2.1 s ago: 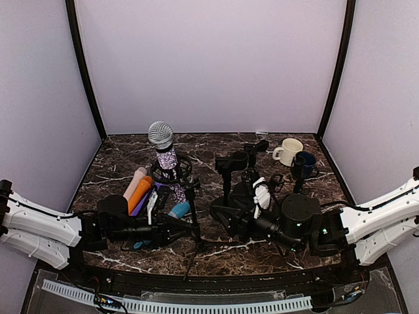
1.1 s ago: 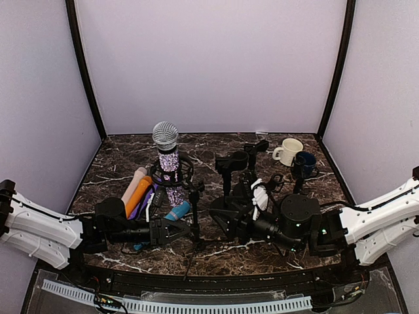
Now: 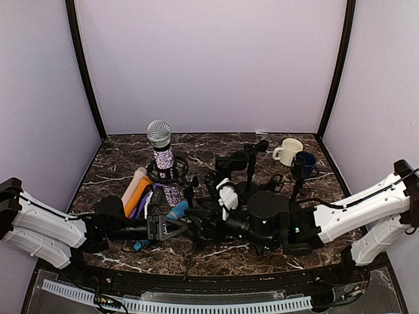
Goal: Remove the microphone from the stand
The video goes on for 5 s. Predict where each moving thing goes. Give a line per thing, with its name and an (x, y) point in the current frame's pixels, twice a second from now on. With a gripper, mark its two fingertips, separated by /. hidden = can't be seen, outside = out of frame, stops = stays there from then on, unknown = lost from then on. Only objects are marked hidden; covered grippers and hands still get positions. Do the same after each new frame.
left gripper: (189, 225)/(188, 229) (190, 224)/(189, 228) (185, 225)/(184, 230) (173, 222)/(172, 235) (189, 225)/(188, 242) (193, 224)/(192, 237) (196, 222)/(194, 232) (196, 220)/(194, 230) (196, 221)/(195, 229) (198, 225)/(197, 231) (197, 226)/(196, 232)
right gripper: (191, 203)/(185, 213) (192, 202)/(187, 209) (191, 201)/(185, 209) (205, 193)/(191, 206) (215, 195)/(202, 205) (217, 193)/(204, 203) (219, 192)/(207, 201) (219, 192)/(208, 200) (219, 192)/(209, 200) (219, 192)/(209, 200) (217, 197)/(205, 207)

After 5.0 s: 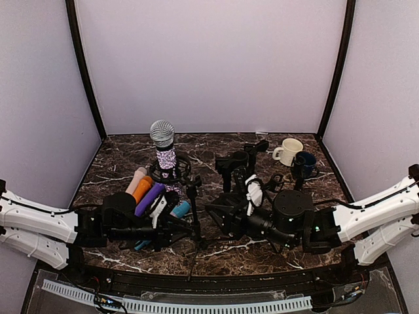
left gripper: (197, 226)/(196, 232) (195, 226)/(194, 232) (194, 226)/(194, 231) (194, 226)/(193, 230) (190, 223)/(190, 228) (172, 209)/(172, 216) (176, 207)/(178, 223) (192, 217)/(191, 235) (200, 219)/(198, 232) (200, 218)/(198, 230) (199, 218)/(198, 228)
right gripper: (217, 197)/(205, 207) (213, 201)/(202, 211) (212, 201)/(199, 211) (211, 200)/(197, 212) (210, 198)/(196, 210) (211, 191)/(199, 196) (199, 174)/(189, 179) (191, 170)/(183, 176) (189, 174)/(183, 180) (188, 175)/(182, 180) (187, 176)/(181, 182)

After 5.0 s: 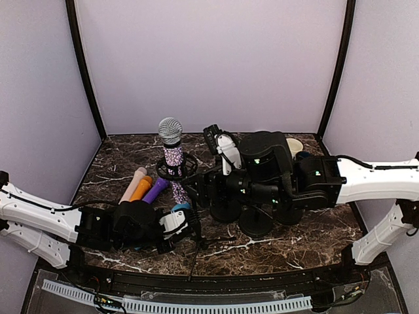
glittery microphone with silver head: (175, 160) (176, 160) (177, 160) (181, 160) (191, 188) (195, 192) (195, 192) (193, 192) (192, 192) (192, 191) (193, 186)
black tripod stand with ring mount: (192, 209) (194, 209) (194, 209) (196, 209) (198, 222) stops
left gripper: (199, 218)/(198, 228) (200, 226)/(200, 233) (200, 228)/(199, 233) (199, 229)/(198, 233) (181, 237)/(185, 242) (176, 216)/(177, 224) (185, 199)/(187, 208) (185, 194)/(186, 204) (188, 196)/(189, 205) stops
right gripper: (187, 177)/(181, 183) (187, 177)/(181, 183) (187, 177)/(181, 183) (188, 175)/(183, 181) (194, 171)/(186, 176) (193, 173)/(184, 179) (187, 171)/(179, 179) (188, 175)/(178, 182) (190, 178)/(178, 183) (192, 177)/(179, 183) (194, 172)/(181, 178)

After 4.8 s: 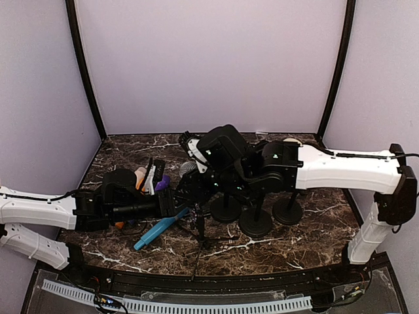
glittery microphone with silver head: (192, 191) (194, 180) (196, 164) (203, 139) (206, 131) (205, 137) (202, 145) (191, 149) (167, 170) (153, 193) (155, 203)
left gripper: (189, 196)/(189, 204) (189, 196)/(190, 203) (189, 195)/(190, 202) (190, 192)/(190, 199) (185, 161)/(192, 173) (184, 134)/(198, 150) (197, 147)/(206, 160) (189, 152)/(196, 161) (167, 170)/(171, 178) (157, 190)/(158, 199) (162, 199)/(159, 209)
right gripper: (193, 177)/(180, 183) (195, 166)/(183, 172) (198, 150)/(185, 155) (207, 120)/(197, 125) (215, 106)/(207, 111) (219, 107)/(212, 111) (219, 111)/(212, 116) (225, 108)/(220, 113) (250, 103)/(247, 107) (268, 105)/(265, 110) (269, 113)/(266, 118)

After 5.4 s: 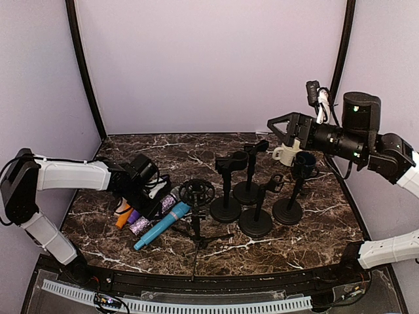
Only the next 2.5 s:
left gripper: (166, 206)/(160, 217) (167, 205)/(161, 219) (165, 168)/(162, 179) (158, 129)/(158, 136) (108, 147)/(109, 155) (103, 171)/(105, 185)
right gripper: (270, 120)/(267, 124) (273, 118)/(270, 122) (285, 112)/(282, 117) (302, 108)/(298, 115) (327, 143)/(324, 149) (327, 172)/(323, 184)

